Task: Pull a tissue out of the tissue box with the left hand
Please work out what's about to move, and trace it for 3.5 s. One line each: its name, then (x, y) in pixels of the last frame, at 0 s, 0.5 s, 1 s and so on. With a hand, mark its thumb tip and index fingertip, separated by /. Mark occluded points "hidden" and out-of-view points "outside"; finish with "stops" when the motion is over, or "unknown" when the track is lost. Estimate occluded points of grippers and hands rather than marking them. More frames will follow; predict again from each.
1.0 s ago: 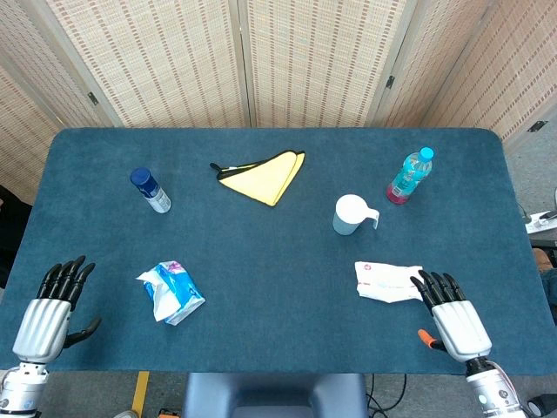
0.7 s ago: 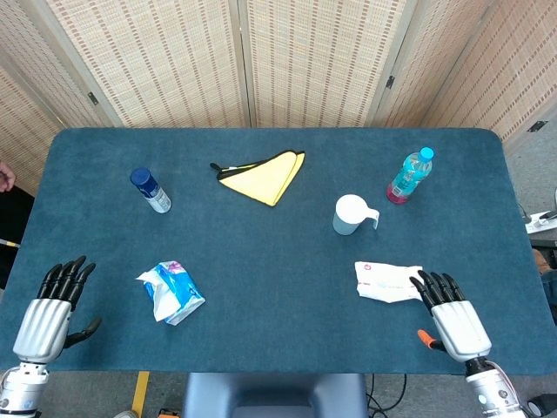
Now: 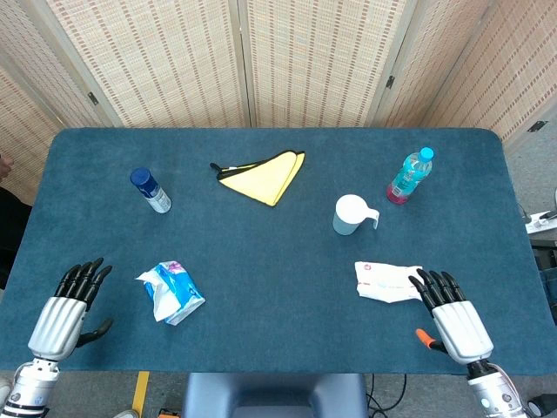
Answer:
white tissue: (160, 293) (160, 293) (160, 293) (161, 294) (162, 290) (159, 284) (141, 265) (125, 263)
left robot hand: (111, 320)/(111, 266) (141, 319)/(149, 269) (152, 305)/(164, 267) (153, 304)/(161, 287) (156, 298)/(160, 293) (152, 287)/(156, 281) (126, 264)/(129, 259) (104, 266)/(107, 262)
human hand: (11, 162)/(10, 170) outside (10, 171)/(7, 179) (13, 165)/(29, 167) (25, 165)/(23, 175) outside (11, 173)/(7, 182) (29, 165)/(25, 176)

